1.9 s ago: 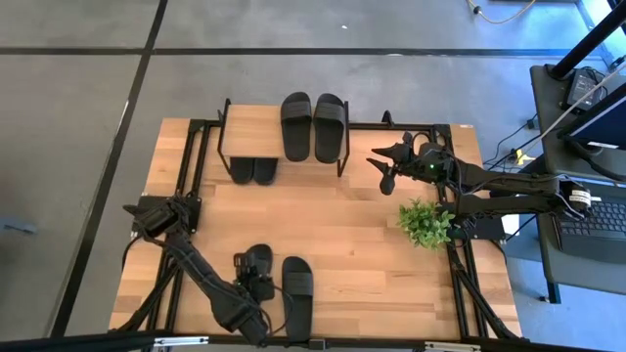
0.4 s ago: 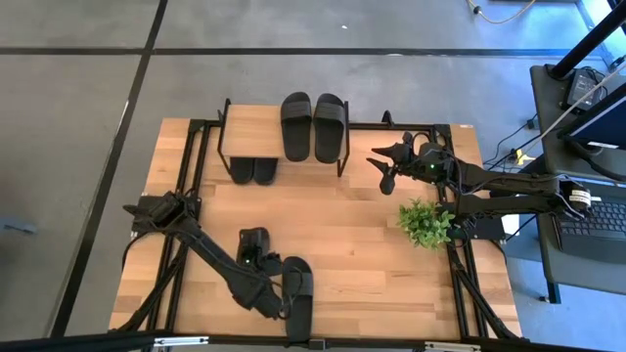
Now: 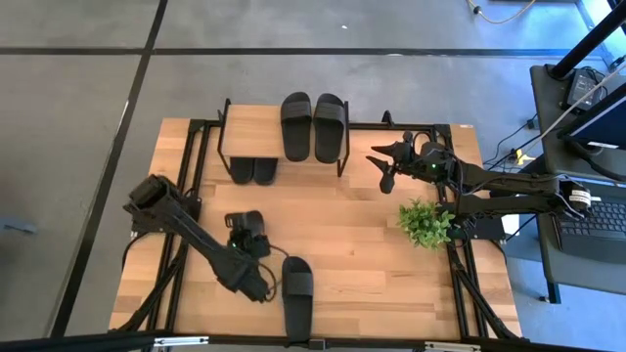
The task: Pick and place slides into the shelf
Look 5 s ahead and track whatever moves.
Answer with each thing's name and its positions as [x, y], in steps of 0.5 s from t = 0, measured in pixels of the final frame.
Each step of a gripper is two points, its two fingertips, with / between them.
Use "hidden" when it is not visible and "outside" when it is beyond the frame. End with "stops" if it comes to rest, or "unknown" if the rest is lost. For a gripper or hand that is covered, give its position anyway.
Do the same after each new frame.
black slide sandal: [249, 247] [254, 213] [281, 198] [285, 199] [290, 200] stops
robot's left gripper: [249, 230]/[249, 230] [257, 197]/[257, 197] [284, 180]/[284, 181] [291, 188]/[291, 188] [295, 187]/[296, 190] [296, 186]/[298, 194] [296, 181]/[298, 193] [292, 186]/[294, 201] [299, 231]/[298, 245] [302, 239]/[302, 252] [301, 230]/[302, 243]

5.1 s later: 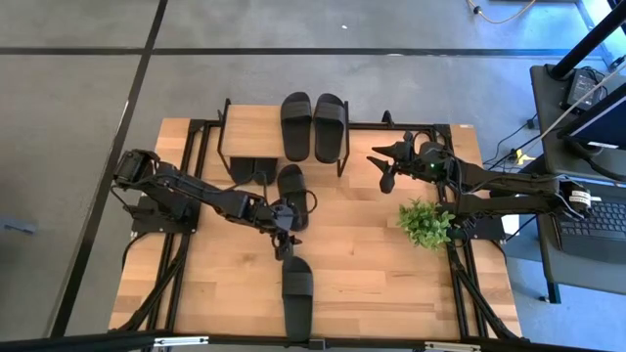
black slide sandal: [292, 198] [292, 198] [292, 194] [292, 184] [293, 173] [294, 163] [295, 157] stops
robot's left gripper: [301, 229]/[303, 242] [302, 232]/[304, 245] [300, 231]/[303, 243] [301, 221]/[304, 232] [297, 209]/[302, 220] [296, 196]/[302, 206] [297, 187]/[303, 197] [299, 186]/[305, 195] [306, 189]/[312, 198] [314, 207]/[317, 220] [303, 227]/[304, 244]

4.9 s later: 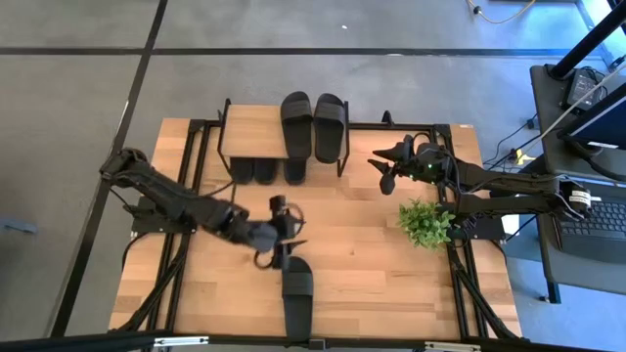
black slide sandal: [297, 298] [297, 298] [297, 298] [297, 298] [297, 296] [297, 294] [297, 294] [296, 284] [304, 249] [317, 208] [319, 196]
robot's left gripper: [307, 222]/[308, 238] [291, 258]/[291, 275] [295, 290]/[294, 308] [294, 289]/[294, 305] [294, 273]/[295, 288] [295, 272]/[296, 287] [296, 271]/[297, 280] [297, 268]/[297, 269] [305, 229]/[305, 230] [317, 187]/[317, 188] [314, 181]/[314, 181]

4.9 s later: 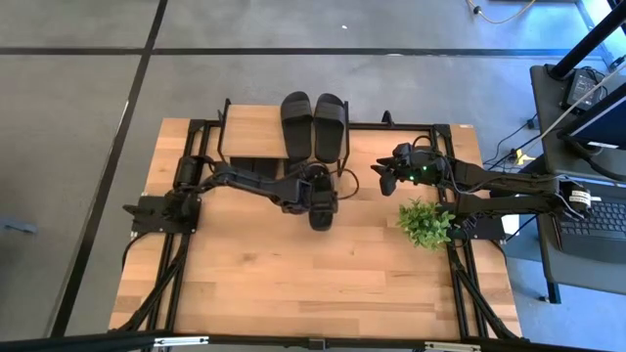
robot's left gripper: [317, 180]/[317, 181] [314, 178]/[314, 178] [313, 175]/[314, 177] [314, 178]/[316, 184] [315, 180]/[318, 190] [315, 179]/[319, 192] [312, 182]/[315, 197] [311, 187]/[315, 205] [298, 201]/[296, 219] [279, 207]/[275, 224] [270, 205]/[266, 221]
robot's right gripper: [372, 166]/[376, 161] [372, 166]/[376, 161] [372, 166]/[376, 161] [372, 166]/[376, 161] [372, 166]/[376, 161] [372, 166]/[376, 161] [372, 166]/[376, 161] [372, 166]/[376, 161] [369, 166]/[373, 161] [362, 173]/[362, 165] [342, 185]/[342, 176]

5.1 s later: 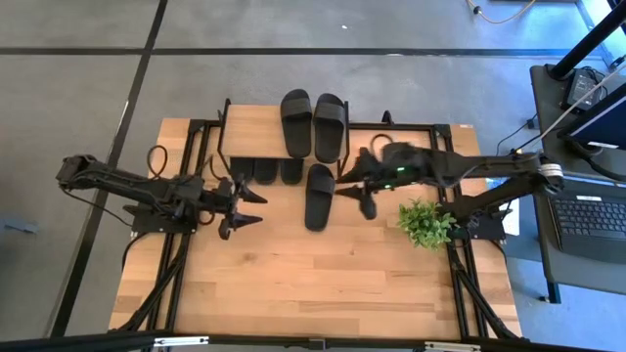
black slide sandal: [319, 198] [319, 198] [319, 198] [320, 191] [321, 172] [321, 161] stops
robot's left gripper: [268, 202]/[264, 219] [265, 200]/[262, 215] [265, 202]/[262, 217] [264, 202]/[262, 218] [264, 203]/[262, 219] [264, 203]/[262, 218] [264, 203]/[262, 218] [264, 203]/[262, 218] [261, 203]/[257, 218] [252, 193]/[247, 209] [250, 185]/[248, 200]
robot's right gripper: [336, 191]/[336, 182] [312, 227]/[312, 219] [314, 245]/[315, 238] [313, 234]/[315, 227] [313, 214]/[315, 208] [315, 200]/[317, 193] [315, 194]/[318, 188] [306, 200]/[308, 193] [287, 205]/[287, 196] [314, 164]/[315, 156] [352, 161]/[353, 153]

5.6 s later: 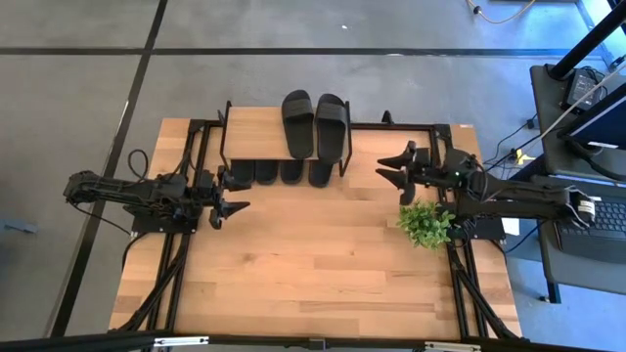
robot's left gripper: [252, 187]/[251, 203] [248, 186]/[246, 201] [244, 183]/[243, 198] [243, 179]/[245, 193] stops
robot's right gripper: [375, 169]/[376, 162] [392, 168]/[393, 160] [399, 170]/[400, 163] [401, 172]/[402, 164] [396, 174]/[398, 166] stops

